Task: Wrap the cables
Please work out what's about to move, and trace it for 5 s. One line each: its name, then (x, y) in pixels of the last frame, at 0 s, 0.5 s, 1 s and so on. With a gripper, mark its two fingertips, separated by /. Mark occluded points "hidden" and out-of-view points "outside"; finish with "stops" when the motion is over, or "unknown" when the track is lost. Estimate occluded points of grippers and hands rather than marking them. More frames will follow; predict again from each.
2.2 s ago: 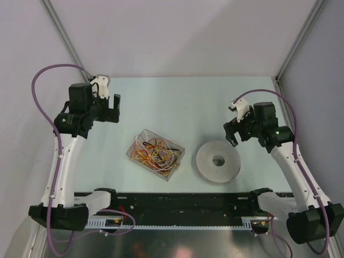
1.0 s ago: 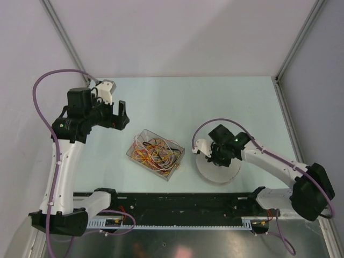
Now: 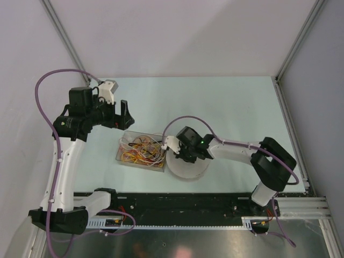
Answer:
white spool: (188, 159) (183, 149) (180, 140) stops
clear box of colored wires: (141, 151) (131, 150) (123, 148) stops
thin orange cable: (142, 149) (132, 147) (124, 146) (124, 146) (124, 146) (124, 146) (125, 142) (124, 138) (124, 137) stops
robot's left gripper: (116, 116)/(134, 120) (117, 116)/(135, 119) (114, 115)/(133, 116) (111, 117)/(129, 122) (115, 134)/(127, 140) (124, 140)/(125, 140) (120, 122)/(120, 122) (121, 110)/(121, 110) (125, 109)/(125, 109) (122, 105)/(123, 105) (99, 98)/(116, 101)
robot's right gripper: (185, 158)/(185, 158) (165, 146)/(165, 146) (181, 141)/(181, 141) (176, 128)/(180, 121) (188, 112)/(201, 97) (172, 117)/(182, 101) (153, 120)/(161, 102) (128, 123)/(135, 103) (111, 127)/(117, 108) (113, 119)/(113, 119) (117, 110)/(117, 110)

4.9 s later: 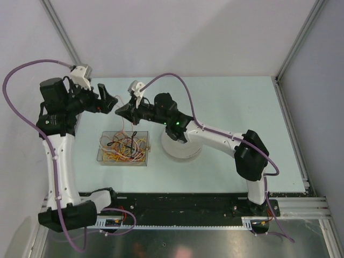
thin orange cable: (124, 134) (124, 141) (126, 135) (127, 124) (126, 109) (134, 91) (150, 66) (168, 66) (184, 78) (181, 91) (179, 98)
robot's left gripper: (99, 95)/(117, 99) (109, 121)/(120, 130) (99, 104)/(112, 115) (99, 109)/(113, 119) (118, 121)/(128, 134) (120, 126)/(127, 134) (117, 132)/(124, 141) (109, 119)/(122, 132) (117, 104)/(131, 121) (149, 97)/(157, 118) (161, 95)/(168, 113)
robot's right gripper: (116, 111)/(116, 111) (122, 124)/(122, 124) (123, 114)/(123, 114) (124, 95)/(124, 95) (120, 79)/(120, 79) (120, 69)/(120, 69) (136, 33)/(136, 33) (174, 24)/(174, 24) (180, 48)/(180, 48) (179, 56)/(179, 56) (170, 67)/(170, 67)

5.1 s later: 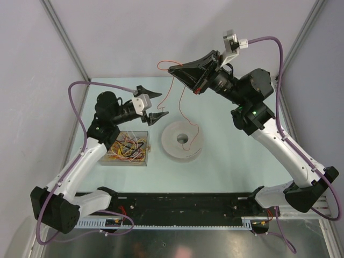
thin orange cable: (178, 100) (171, 102) (177, 108) (182, 115) (185, 118) (185, 118) (185, 118) (184, 117) (196, 106) (228, 85) (242, 74)
robot's left gripper: (163, 95)/(169, 112) (168, 101)/(169, 104) (167, 110)/(167, 110) (164, 124)/(164, 124) (163, 126)/(163, 126) (163, 129)/(163, 129) (163, 129)/(163, 129) (162, 128)/(162, 128) (142, 118)/(142, 118) (115, 108)/(115, 108) (107, 103)/(107, 103)
robot's right gripper: (170, 67)/(170, 67) (169, 68)/(169, 68) (185, 63)/(185, 63) (193, 84)/(204, 81) (217, 99)/(230, 95) (196, 128)/(199, 119) (193, 135)/(193, 124) (196, 129)/(196, 129) (251, 71)/(251, 71) (331, 43)/(331, 43) outside

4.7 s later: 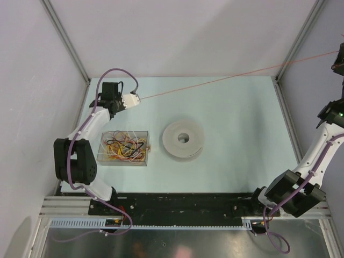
thin orange cable: (243, 74) (241, 74) (239, 73) (238, 73) (237, 73) (237, 82) (233, 77) (231, 84) (235, 102) (243, 114) (248, 122)
robot's left gripper: (109, 106)/(109, 106) (106, 102)/(106, 102) (105, 102)/(105, 102) (105, 102)/(105, 102) (105, 103)/(105, 103) (110, 105)/(110, 105) (103, 107)/(103, 107) (103, 106)/(103, 106) (140, 99)/(140, 99) (190, 88)/(190, 88) (211, 103)/(217, 118)
robot's right gripper: outside outside (342, 45)/(342, 45) (341, 46)/(341, 46) (339, 46)/(339, 46) (328, 39)/(328, 39) (333, 43)/(333, 43) (329, 46)/(329, 46) (295, 59)/(295, 59) (295, 72)/(295, 72) (282, 74)/(282, 74)

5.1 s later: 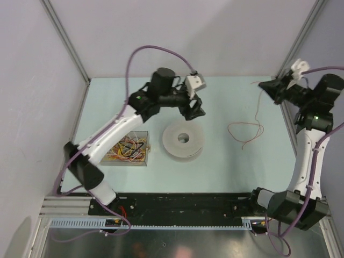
thin orange cable: (250, 125) (241, 134) (238, 137) (237, 137) (234, 137) (232, 138) (230, 137) (230, 136) (230, 138) stops
robot's left gripper: (200, 100)/(206, 114) (200, 122)/(203, 132) (201, 133)/(203, 137) (203, 136)/(203, 136) (196, 134)/(196, 134) (195, 133)/(195, 133) (191, 127)/(191, 127) (196, 137)/(196, 137) (179, 123)/(182, 133) (188, 131)/(189, 142) (192, 137)/(193, 143)
robot's right gripper: (259, 83)/(259, 83) (214, 122)/(214, 122) (205, 131)/(205, 131) (205, 131)/(205, 131) (209, 134)/(213, 116) (203, 140)/(205, 127) (198, 131)/(198, 131) (196, 128)/(196, 128) (198, 132)/(198, 132) (196, 138)/(196, 138) (194, 139)/(194, 139)

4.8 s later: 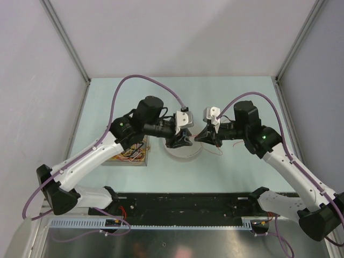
white spool: (183, 139) (183, 139) (183, 139) (183, 139) (183, 139) (183, 139) (183, 139) (183, 139) (183, 139) (185, 142) (190, 146)
thin orange cable: (230, 140) (230, 140) (229, 137) (228, 135) (228, 135) (228, 135) (231, 134) (237, 132) stops
robot's left gripper: (192, 136)/(193, 144) (194, 138)/(194, 138) (192, 125)/(192, 125) (194, 115)/(194, 115) (195, 117)/(195, 117) (195, 117)/(195, 117) (177, 107)/(185, 114) (164, 113)/(175, 120) (174, 130)/(180, 134) (182, 133)/(182, 133) (189, 148)/(189, 148)
robot's right gripper: (195, 139)/(195, 139) (194, 139)/(194, 139) (194, 135)/(194, 134) (194, 132)/(195, 127) (195, 130)/(199, 118) (193, 124)/(193, 123) (203, 117)/(203, 117) (233, 111)/(233, 111) (240, 118)/(240, 118) (238, 115)/(238, 115) (237, 115)/(237, 115)

